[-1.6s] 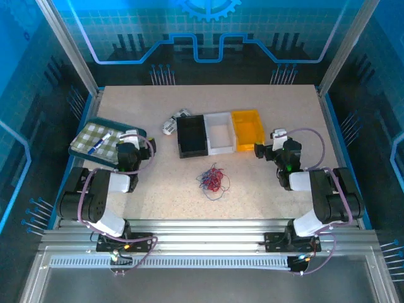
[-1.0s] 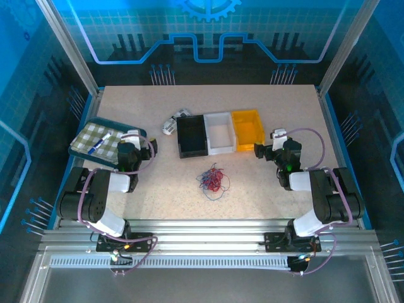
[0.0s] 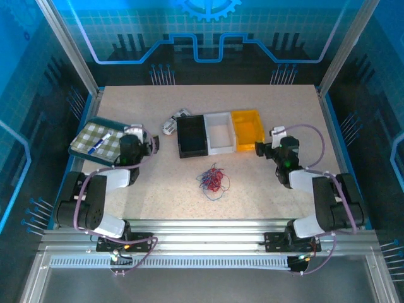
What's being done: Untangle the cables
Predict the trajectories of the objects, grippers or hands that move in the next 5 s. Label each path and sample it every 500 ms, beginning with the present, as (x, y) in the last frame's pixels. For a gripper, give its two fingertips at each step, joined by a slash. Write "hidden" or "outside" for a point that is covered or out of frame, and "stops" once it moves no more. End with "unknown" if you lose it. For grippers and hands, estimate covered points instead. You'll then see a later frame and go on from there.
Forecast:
red cable: (218, 181) (218, 181) (218, 181) (218, 181) (218, 181) (219, 180) (219, 179) (219, 178) (222, 173) (229, 166) (237, 159)
red cable: (215, 177) (215, 177) (215, 177) (215, 177) (215, 177) (215, 176) (215, 175) (215, 173) (213, 169) (211, 166) (210, 165)
red cable: (214, 183) (214, 183) (214, 183) (214, 183) (214, 183) (214, 182) (213, 181) (213, 180) (211, 175) (210, 172) (208, 172)
tangle of blue, red and purple cables: (212, 181) (212, 181) (212, 181) (212, 181) (212, 181) (212, 180) (211, 179) (211, 177) (209, 172) stops
robot's left gripper: (131, 137)/(153, 136) (166, 128)/(188, 127) (167, 144)/(189, 142) (185, 153)/(206, 159) (196, 167)/(213, 179) (197, 171)/(212, 182) (198, 172)/(212, 181) (203, 175)/(208, 179) (205, 171)/(206, 172) (203, 168)/(204, 168) (202, 168)/(202, 168)
robot's right gripper: (260, 140)/(281, 137) (206, 153)/(223, 140) (201, 160)/(218, 149) (219, 151)/(237, 146) (231, 174)/(246, 170) (228, 181)/(242, 177) (234, 179)/(236, 178) (233, 171)/(233, 171) (242, 155)/(242, 155) (264, 148)/(264, 148) (285, 141)/(285, 141)

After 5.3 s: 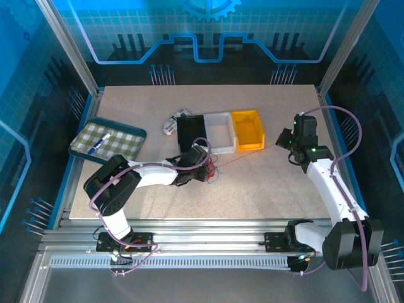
red cable: (240, 157) (288, 148) (268, 134) (248, 121) (248, 122) (248, 123) (248, 129) (248, 135) stops
red cable: (209, 165) (197, 163) (199, 163) (202, 162) (202, 162) (202, 161) (205, 161) (212, 159) stops
red cable: (208, 172) (196, 169) (198, 169) (201, 169) (201, 168) (201, 168) (204, 167) (211, 166) stops
tangle of blue, red and purple cables: (207, 169) (195, 167) (199, 167) (202, 168) (202, 167) (202, 167) (205, 166) (212, 164) stops
robot's left gripper: (200, 168)/(201, 168) (188, 167)/(189, 167) (193, 166)/(194, 166) (195, 166)/(195, 166) (193, 165)/(194, 166) (194, 165)/(195, 165) (198, 163)/(198, 164) (207, 162)/(208, 162) stops
robot's right gripper: (286, 136)/(286, 136) (317, 118)/(317, 118) (298, 93)/(298, 93) (280, 69)/(280, 69) (271, 65)/(271, 65) (273, 62)/(273, 62) (262, 92)/(262, 92) (256, 118)/(256, 118) (253, 127)/(253, 127) (255, 129)/(255, 129) (253, 130)/(253, 130)

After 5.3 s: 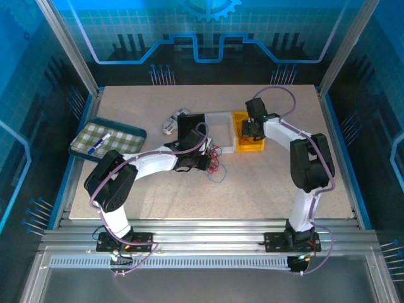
robot's right gripper: (250, 130)/(250, 130) (246, 127)/(253, 127) (248, 118)/(256, 119) (248, 120)/(248, 120) (246, 130)/(246, 130) (245, 129)/(246, 129) (244, 112)/(253, 114) (238, 128)/(248, 128) (227, 152)/(235, 151) (223, 153)/(230, 153) (225, 157)/(229, 157)

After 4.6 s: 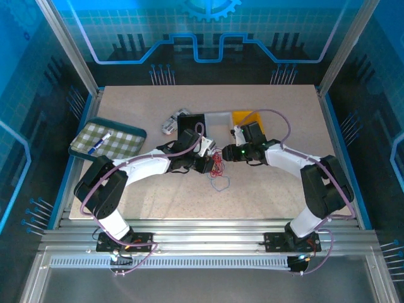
red cable: (217, 163) (217, 163) (230, 165) (230, 165) (231, 165) (238, 164) (251, 163) (266, 162) (256, 160) stops
red cable: (217, 169) (217, 169) (228, 170) (228, 170) (228, 170) (222, 170) (214, 171) (206, 172) (210, 171) stops
tangle of blue, red and purple cables: (217, 168) (217, 168) (227, 170) stops
robot's left gripper: (212, 165)/(212, 165) (212, 165)/(213, 165) (208, 165)/(214, 168) (216, 162)/(225, 166) (223, 162)/(231, 168) (221, 163)/(221, 163) (200, 168)/(200, 168) (196, 165)/(204, 168) (222, 144)/(233, 150) (246, 157)/(255, 165) (249, 161)/(252, 165)
robot's right gripper: (224, 154)/(230, 154) (226, 156)/(227, 156) (245, 155)/(245, 155) (245, 156)/(245, 156) (245, 157)/(245, 157) (260, 155)/(260, 155) (295, 161)/(295, 161) (307, 160)/(307, 160) (281, 158)/(281, 158) (277, 158)/(277, 158) (276, 157)/(276, 157)

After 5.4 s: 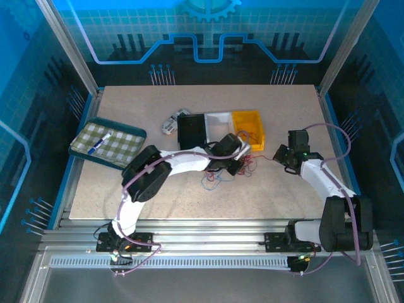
red cable: (252, 162) (243, 157) (264, 158) (284, 160) (263, 124) (254, 115) (247, 123) (244, 126) stops
tangle of blue, red and purple cables: (228, 171) (211, 167) (214, 168) (216, 170) (218, 173) (218, 171) (217, 170) (217, 170) stops
robot's left gripper: (239, 165)/(239, 165) (200, 152)/(200, 152) (191, 152)/(191, 152) (216, 164)/(216, 164) (218, 170)/(218, 170) (218, 163)/(218, 163) (216, 161)/(216, 161) (216, 161)/(216, 161) stops
robot's right gripper: (282, 156)/(282, 156) (302, 162)/(302, 162) (330, 170)/(330, 170) (305, 149)/(305, 149) (291, 107)/(291, 107) (276, 96)/(276, 96) (266, 104)/(266, 104) (251, 127)/(251, 127) (246, 134)/(246, 134) (242, 122)/(251, 122) (249, 116)/(261, 118)

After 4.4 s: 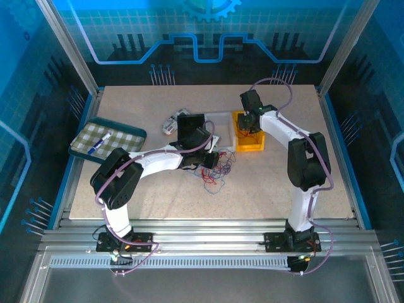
red cable: (209, 175) (209, 174) (208, 174) (208, 174) (208, 174) (207, 171) (207, 156) (229, 136) (248, 129) (248, 133) (248, 133)
robot's left gripper: (216, 160)/(216, 160) (215, 158)/(215, 158) (209, 153)/(215, 155) (183, 143)/(195, 141) (168, 153)/(180, 149) (168, 153)/(180, 149) (178, 147)/(190, 144) (191, 148)/(203, 147) (192, 147)/(203, 146) (193, 147)/(204, 146) (186, 150)/(197, 149)
robot's right gripper: (243, 124)/(249, 125) (247, 118)/(259, 119) (234, 133)/(245, 132) (214, 168)/(222, 163) (204, 177)/(209, 173) (209, 180)/(210, 179) (212, 163)/(212, 163) (233, 142)/(233, 142) (246, 129)/(251, 129) (241, 123)/(250, 123) (212, 161)/(220, 157)

